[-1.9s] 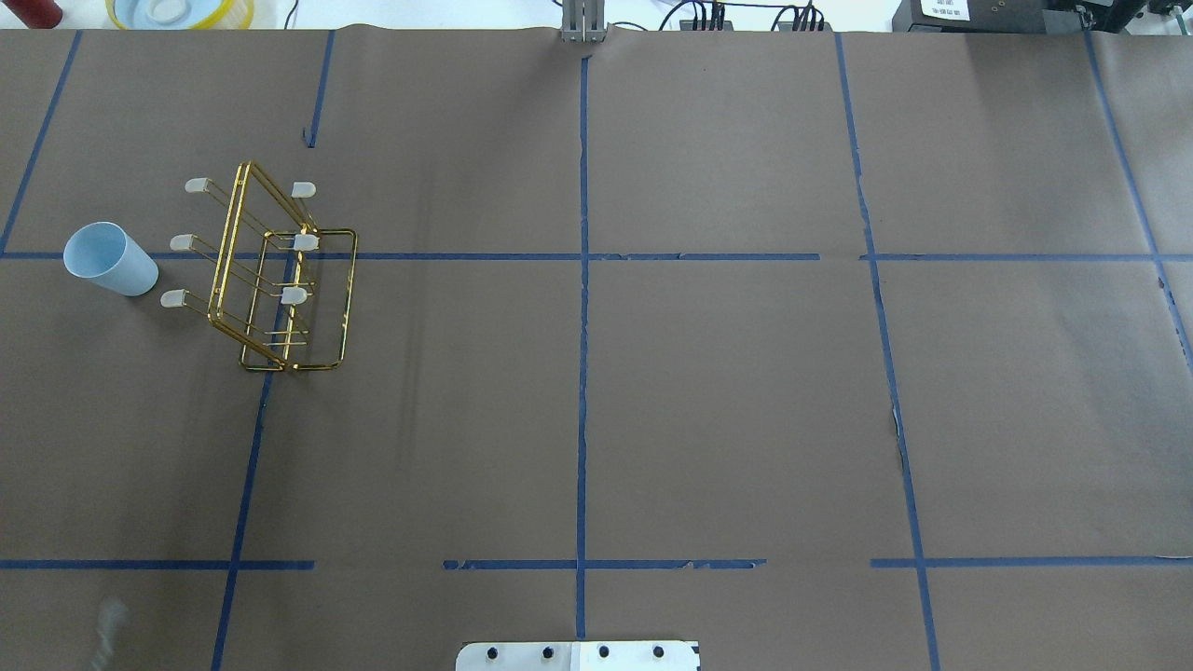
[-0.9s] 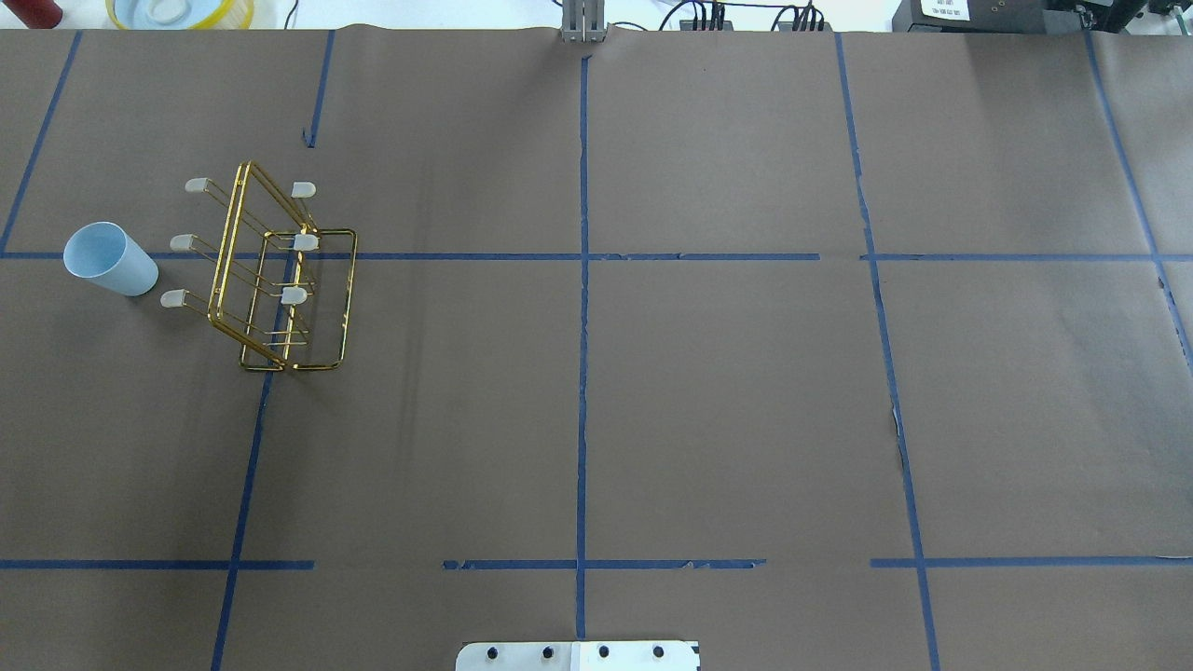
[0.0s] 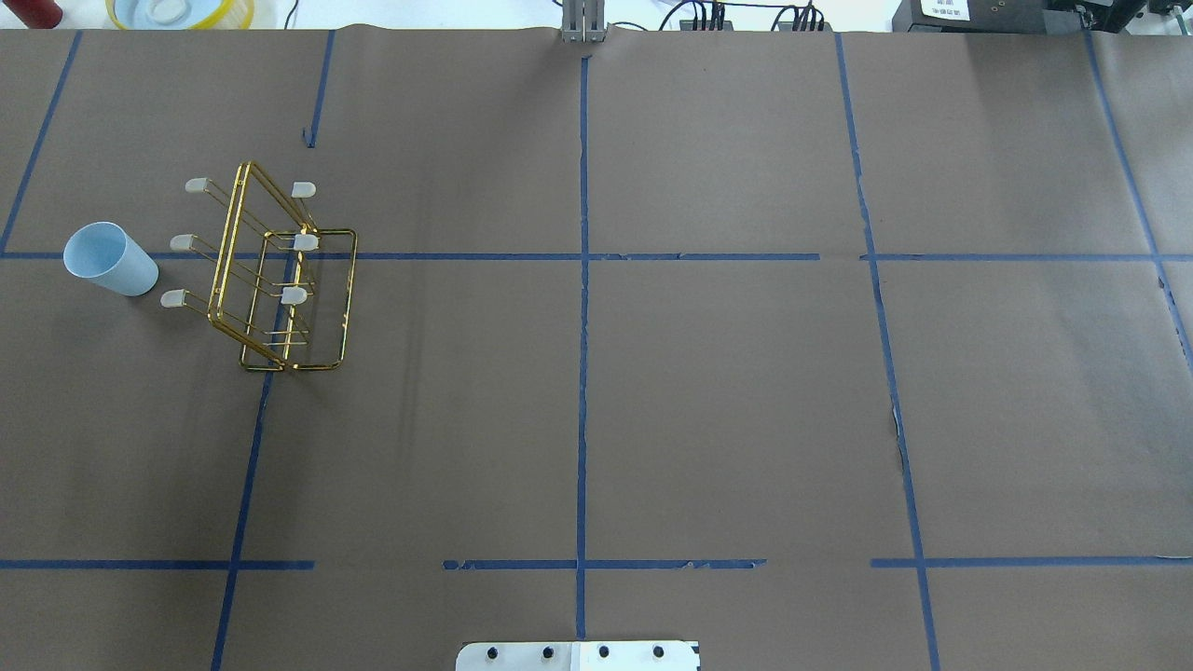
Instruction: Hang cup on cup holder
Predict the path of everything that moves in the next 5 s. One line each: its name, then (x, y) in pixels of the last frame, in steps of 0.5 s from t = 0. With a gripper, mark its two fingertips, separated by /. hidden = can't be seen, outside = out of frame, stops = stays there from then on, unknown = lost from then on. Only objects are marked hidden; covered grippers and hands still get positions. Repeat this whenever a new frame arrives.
robot's left gripper: outside outside outside/(22, 305) (10, 333)/(79, 308) (4, 307)/(74, 282) (52, 300)/(121, 280) (52, 289)/(124, 270) (51, 283)/(123, 265) (75, 280)/(145, 263) (82, 293)/(151, 277) (79, 298)/(149, 282)

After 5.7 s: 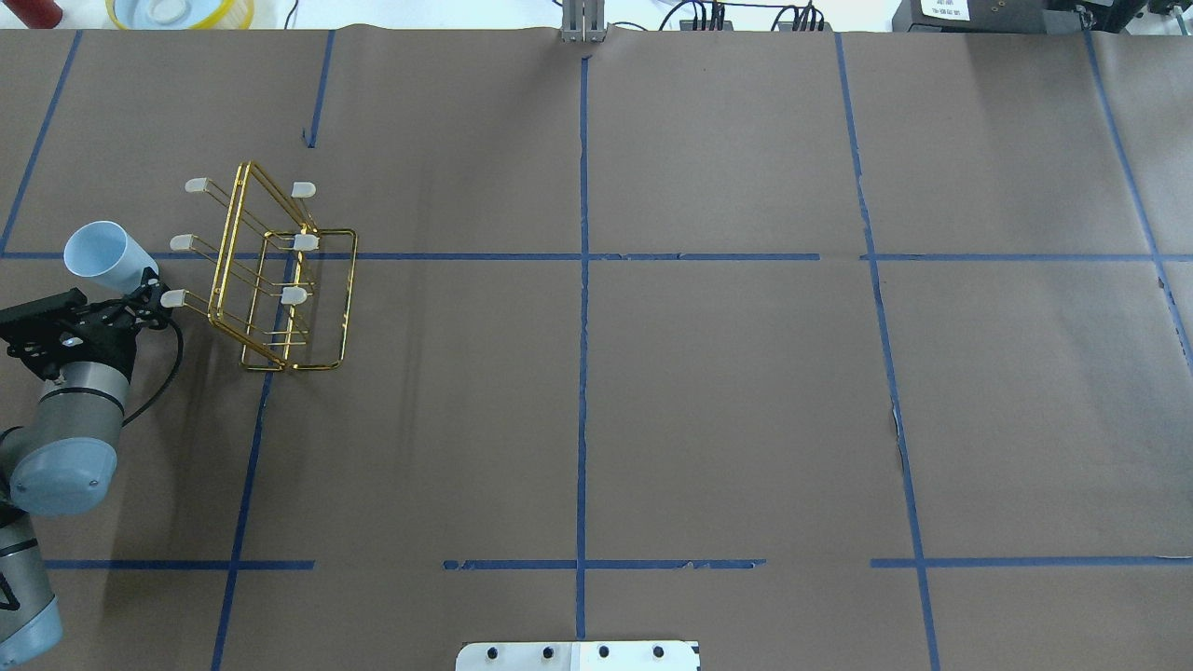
light blue cup: (110, 259) (109, 258) (108, 255) (108, 255) (94, 243) (58, 208) (0, 158) hidden hidden hidden hidden
robot's left gripper: (81, 283)/(150, 266) (78, 272)/(146, 253) (83, 262)/(150, 243) (85, 260)/(151, 240) (85, 247)/(133, 232) (44, 210)/(94, 197) outside outside outside outside outside

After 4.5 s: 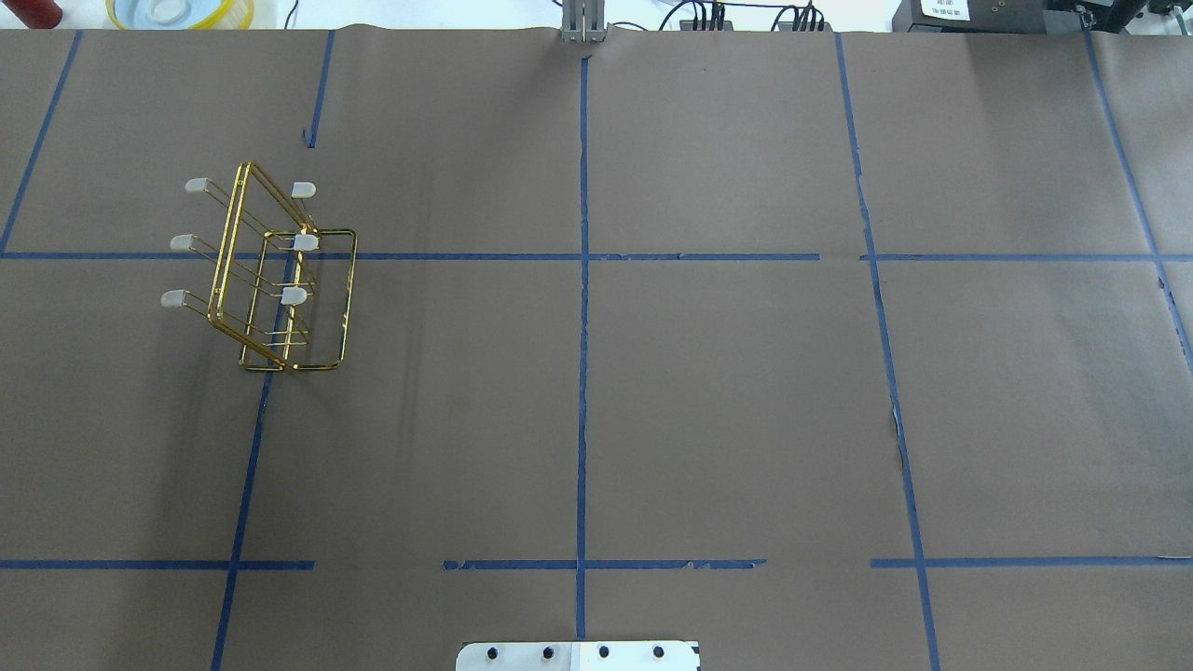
light blue cup: hidden hidden hidden hidden (9, 194) (67, 235) (99, 248) (130, 262) (142, 269) (151, 277) (199, 315)
robot's left gripper: outside outside outside (1, 177)/outside (47, 185)/outside (115, 216)/(40, 207) (151, 229)/(82, 225) (171, 236)/(105, 234) (183, 242)/(119, 240) (183, 245)/(121, 242) (191, 253)/(104, 249)

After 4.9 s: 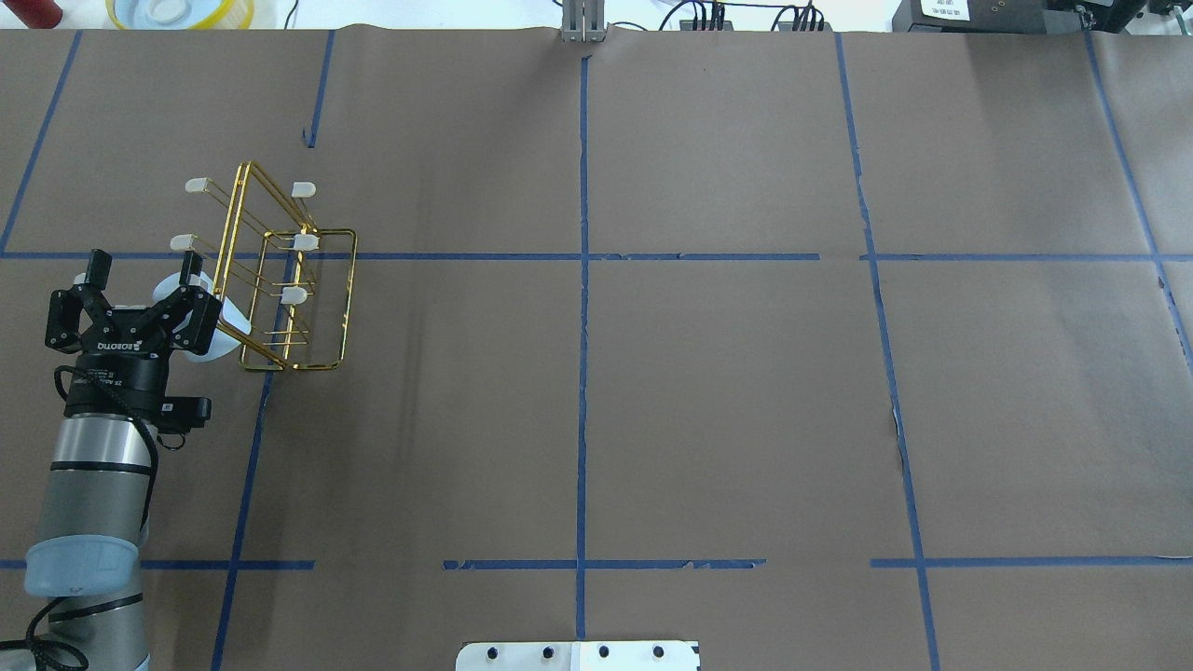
robot's left gripper: (192, 253)/(106, 250) (176, 245)/(86, 240) (135, 223)/(29, 192) (90, 171)/outside (26, 154)/outside outside outside outside outside outside outside

